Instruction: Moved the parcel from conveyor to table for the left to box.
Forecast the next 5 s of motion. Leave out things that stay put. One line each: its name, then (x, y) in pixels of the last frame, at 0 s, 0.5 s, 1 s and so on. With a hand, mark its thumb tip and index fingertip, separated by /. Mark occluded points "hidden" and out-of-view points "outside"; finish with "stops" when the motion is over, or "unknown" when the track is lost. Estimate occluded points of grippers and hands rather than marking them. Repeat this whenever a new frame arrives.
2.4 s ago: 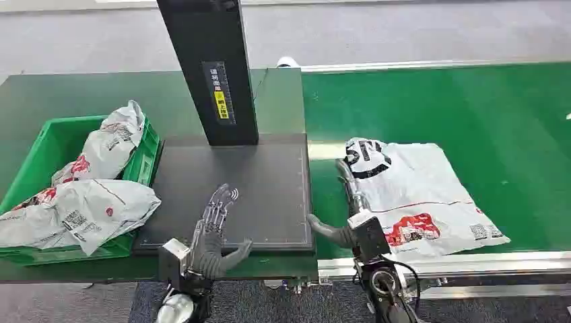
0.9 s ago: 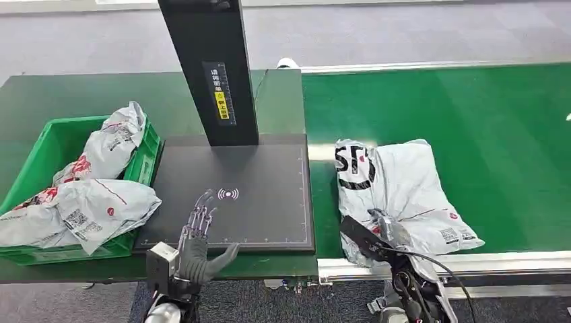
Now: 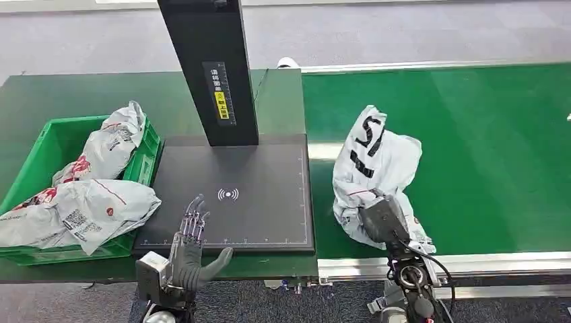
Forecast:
white SF plastic parcel: (378, 183) (430, 145) (484, 132) (492, 134) (406, 148) (319, 162) (281, 171) (262, 181) (239, 198) (239, 200) (252, 196)
left robot hand: (229, 250)/(202, 195) (227, 246)/(200, 191) (227, 243)/(199, 188) (228, 242)/(200, 187) (220, 240)/(189, 187) (211, 238)/(178, 186) (206, 235)/(168, 183) (200, 231)/(155, 176) (189, 233)/(137, 175) (191, 240)/(139, 179) (220, 245)/(179, 176)
right robot hand: (366, 207)/(375, 190) (409, 202)/(436, 178) (437, 202)/(482, 183) (447, 203)/(493, 183) (381, 207)/(405, 185) (315, 211)/(317, 187) (284, 214)/(276, 190) (268, 228)/(258, 205) (253, 247)/(242, 218) (260, 236)/(251, 172) (281, 216)/(305, 136)

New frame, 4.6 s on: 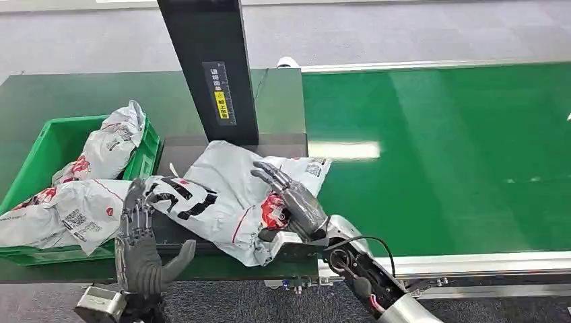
white SF plastic parcel: (239, 201) (255, 196) (270, 195) (272, 196) (274, 198) (275, 201) (272, 199) (247, 178) (206, 157) (120, 142) (121, 135)
left robot hand: (191, 242)/(139, 179) (224, 247)/(185, 176) (243, 253)/(214, 181) (253, 253)/(238, 188) (253, 250)/(243, 198) (251, 245)/(243, 210) (240, 239)/(233, 216) (197, 226)/(184, 204) (141, 221)/(121, 200) (56, 235)/(26, 219) (54, 213)/(26, 193)
right robot hand: (261, 234)/(253, 163) (285, 213)/(314, 133) (302, 203)/(348, 126) (297, 206)/(337, 132) (295, 205)/(333, 131) (294, 204)/(332, 129) (294, 202)/(331, 127) (294, 199)/(333, 125) (293, 197)/(332, 125) (294, 198)/(321, 136) (303, 192)/(326, 146)

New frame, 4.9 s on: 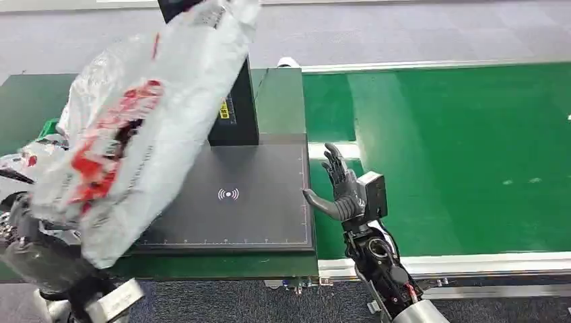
white SF plastic parcel: (129, 137) (87, 130) (50, 129) (79, 129) (72, 126) (75, 137) (71, 142) stops
left robot hand: (61, 217)/(31, 196) (29, 196)/(3, 181) (3, 200)/(0, 183) (20, 179)/(0, 169) (25, 164)/(5, 154) (46, 167)/(25, 158) (47, 178)/(18, 174) (57, 184)/(15, 181) (83, 183)/(18, 173) (108, 182)/(21, 166) (185, 207)/(128, 164)
right robot hand: (304, 191)/(327, 145) (300, 197)/(322, 150) (301, 203)/(323, 156) (300, 204)/(321, 155) (305, 199)/(326, 152) (307, 197)/(329, 148) (305, 198)/(326, 149) stops

